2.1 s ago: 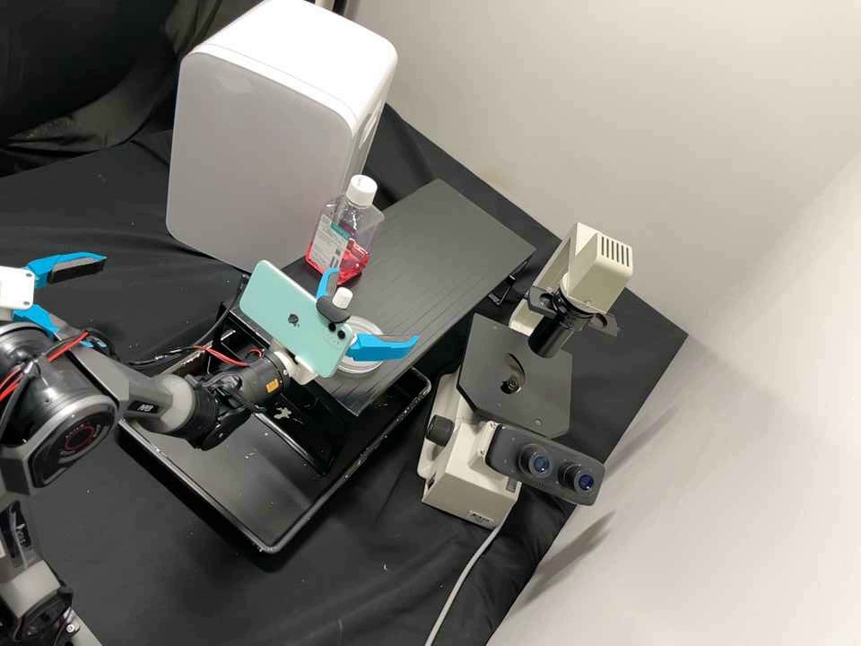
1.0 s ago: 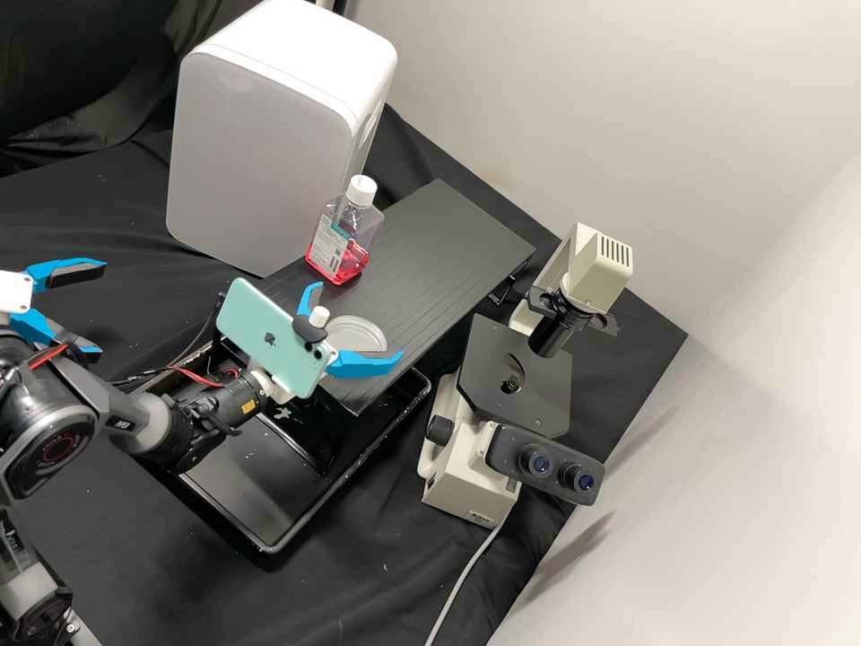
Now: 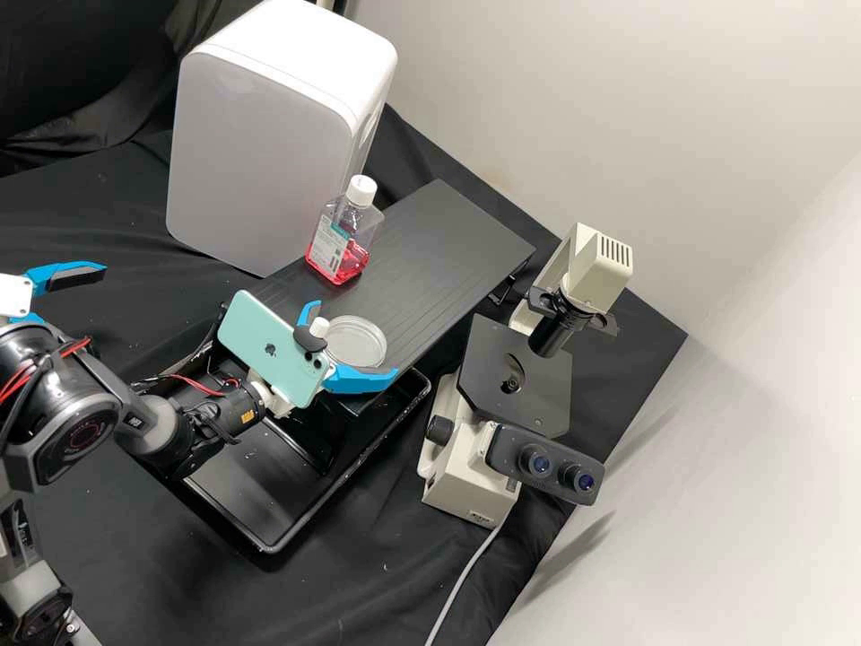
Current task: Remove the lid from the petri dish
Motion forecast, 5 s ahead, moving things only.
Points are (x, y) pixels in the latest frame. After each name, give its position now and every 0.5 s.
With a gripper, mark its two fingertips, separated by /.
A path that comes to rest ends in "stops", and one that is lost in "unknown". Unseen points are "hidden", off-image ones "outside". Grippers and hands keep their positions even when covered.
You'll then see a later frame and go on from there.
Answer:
right gripper with blue fingers: (320, 301)/(398, 369) (325, 303)/(396, 366) (331, 306)/(394, 361) (335, 308)/(391, 357) (337, 303)/(393, 351) (337, 292)/(393, 342) (330, 300)/(386, 349) (329, 304)/(385, 353) (327, 301)/(389, 355) (325, 294)/(396, 358) (323, 293)/(396, 359)

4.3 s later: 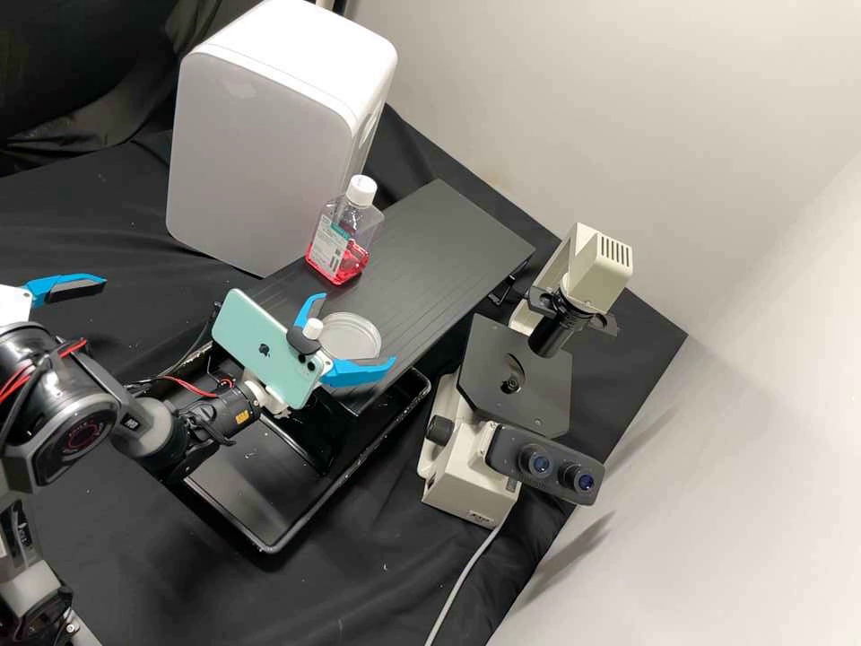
right gripper with blue fingers: (326, 295)/(396, 358) (324, 294)/(396, 359) (322, 292)/(396, 360) (328, 294)/(392, 355) (338, 302)/(388, 350) (342, 306)/(387, 349) (337, 303)/(390, 355) (327, 297)/(392, 359) (317, 292)/(393, 362) stops

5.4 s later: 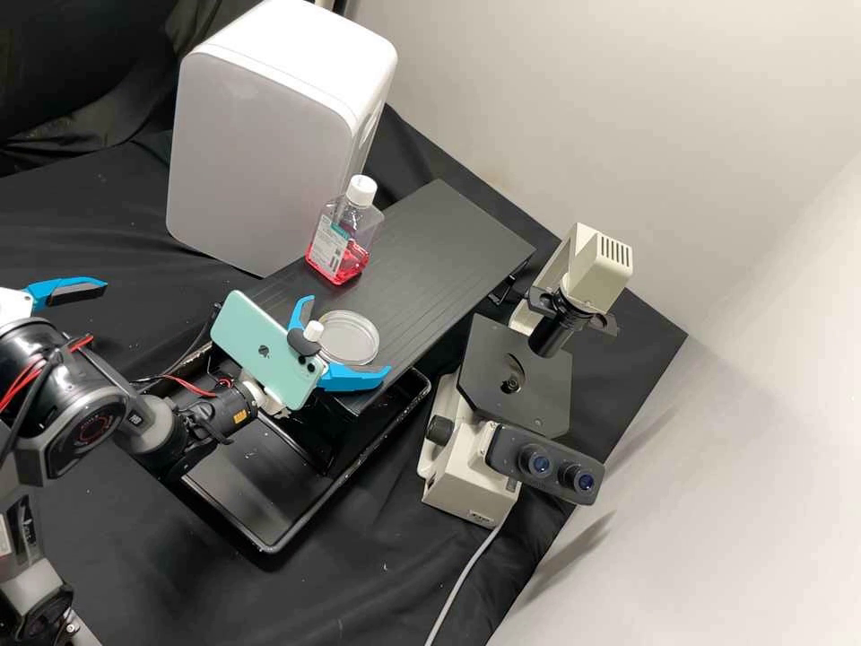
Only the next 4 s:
clear petri dish lid: (347, 336) (347, 336) (350, 338) (352, 339) (355, 340) (357, 339) (353, 330) (333, 310) (316, 300)
right gripper with blue fingers: (313, 296)/(391, 366) (320, 300)/(393, 367) (329, 305)/(388, 361) (333, 307)/(386, 357) (336, 308)/(388, 358) (339, 307)/(391, 358) (334, 297)/(387, 348) (311, 278)/(367, 325) (292, 268)/(351, 312)

